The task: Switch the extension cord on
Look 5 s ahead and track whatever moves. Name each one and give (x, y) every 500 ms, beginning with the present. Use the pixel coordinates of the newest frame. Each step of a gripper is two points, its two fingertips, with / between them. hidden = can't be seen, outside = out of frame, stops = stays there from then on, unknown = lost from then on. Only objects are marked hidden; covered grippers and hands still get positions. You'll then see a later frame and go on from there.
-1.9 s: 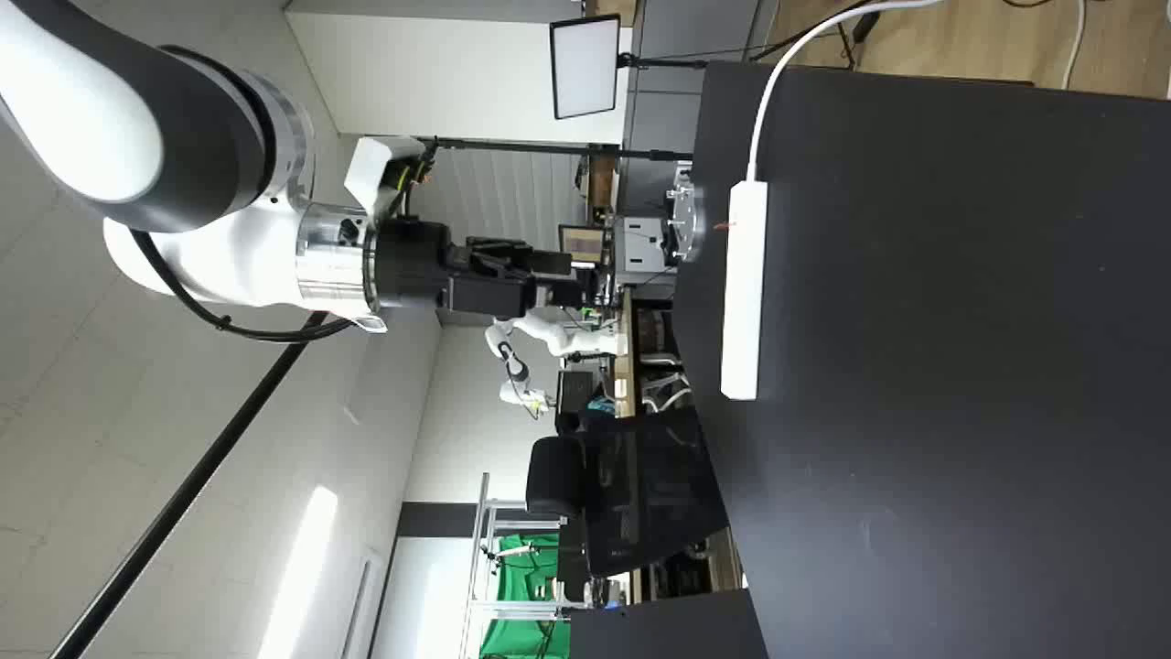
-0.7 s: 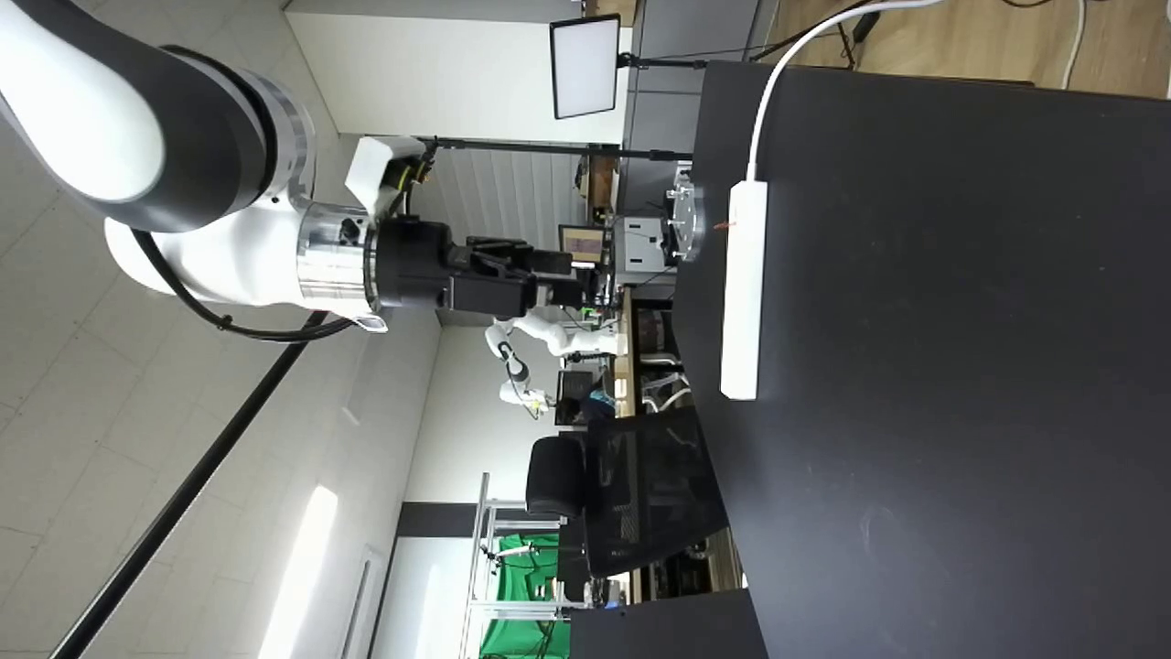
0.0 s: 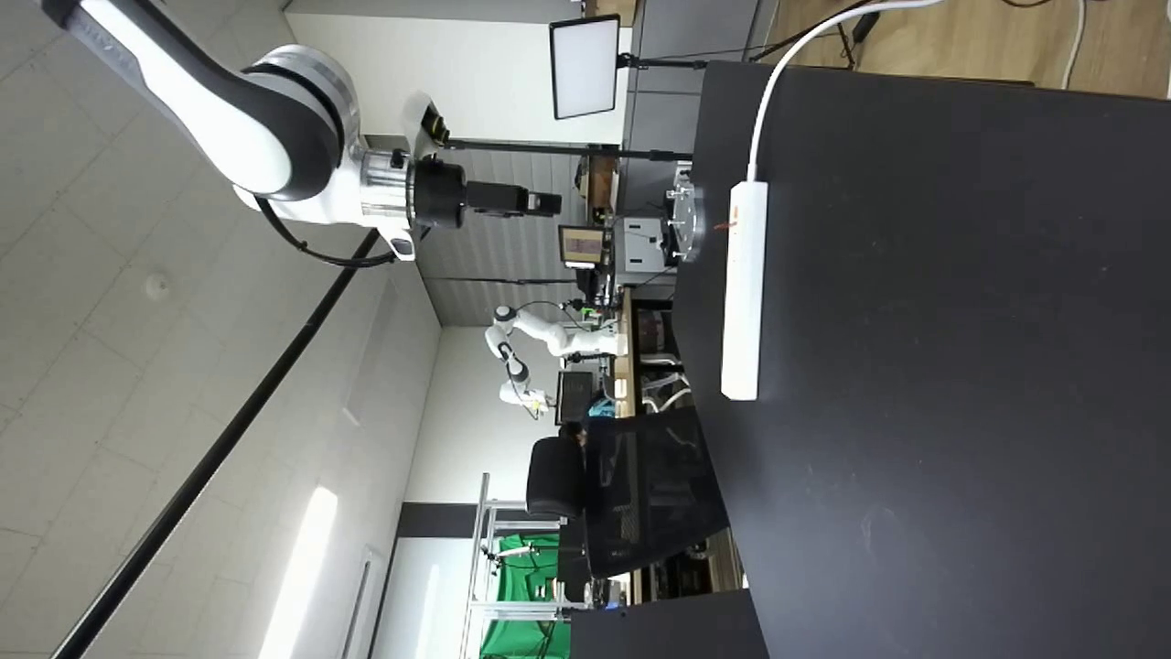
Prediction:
black robot gripper: (562, 205)/(556, 201) (577, 183)/(572, 198) (595, 182)/(588, 197) (613, 183)/(605, 196) (640, 184)/(632, 195) (686, 188)/(680, 194) (697, 194)/(693, 196) (708, 189)/(706, 192) (708, 189)/(706, 192) (717, 195)/(715, 199) (725, 205)/(724, 209)

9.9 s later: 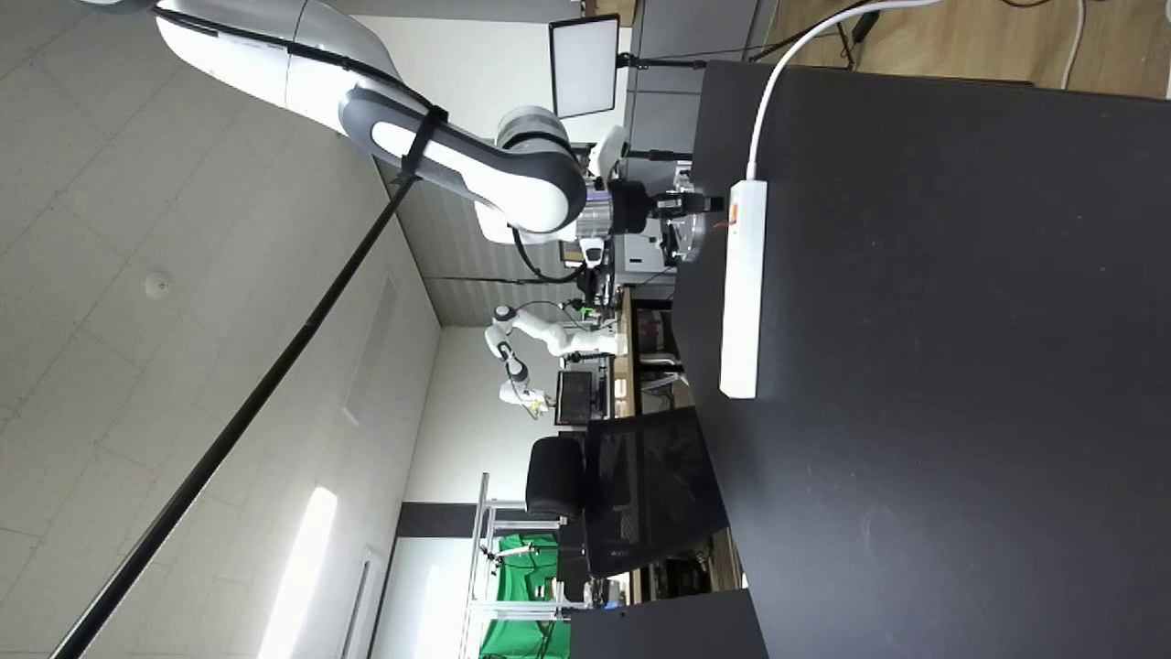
black robot gripper: (723, 201)/(721, 205) (726, 205)/(724, 208) (730, 208)/(728, 211) (734, 210)/(732, 214) (736, 208)/(734, 212) (736, 207)/(734, 210) (736, 208)/(734, 212) (734, 210)/(733, 214) (736, 209)/(734, 213) (739, 211)/(737, 214) (740, 219)/(738, 220)

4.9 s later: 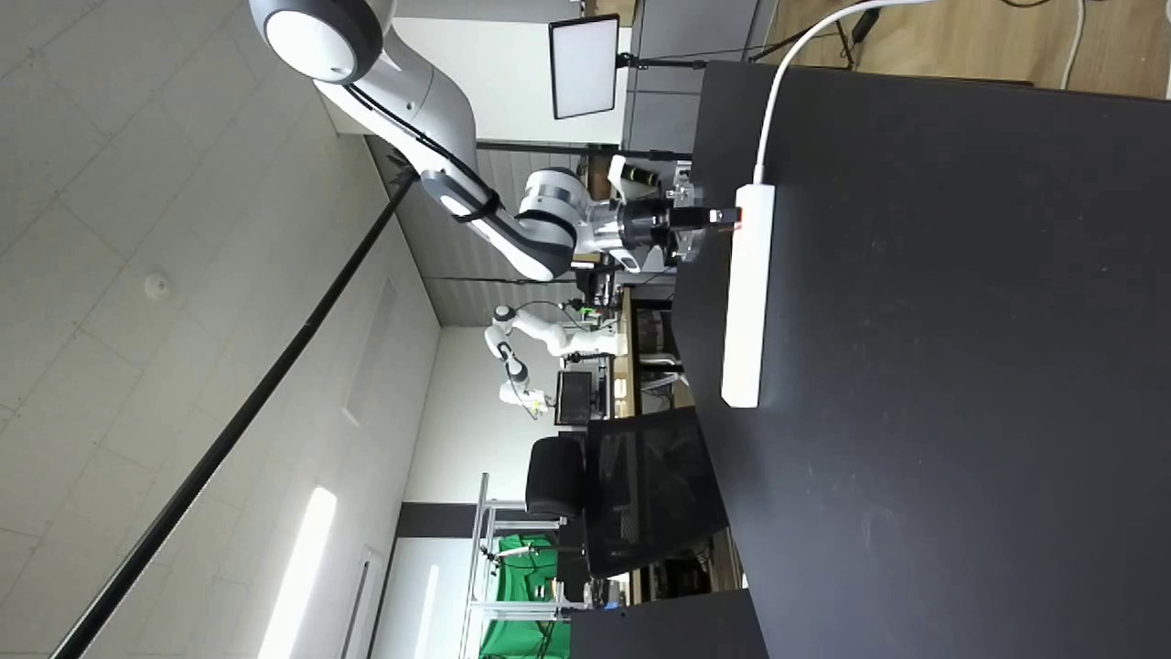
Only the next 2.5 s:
white power strip: (748, 297) (757, 315) (765, 333) stops
black robot gripper: (741, 214)/(739, 216) (739, 232)/(736, 232) (736, 249)/(733, 248) (685, 254)/(681, 252) (643, 242)/(639, 240) (642, 234)/(639, 232)

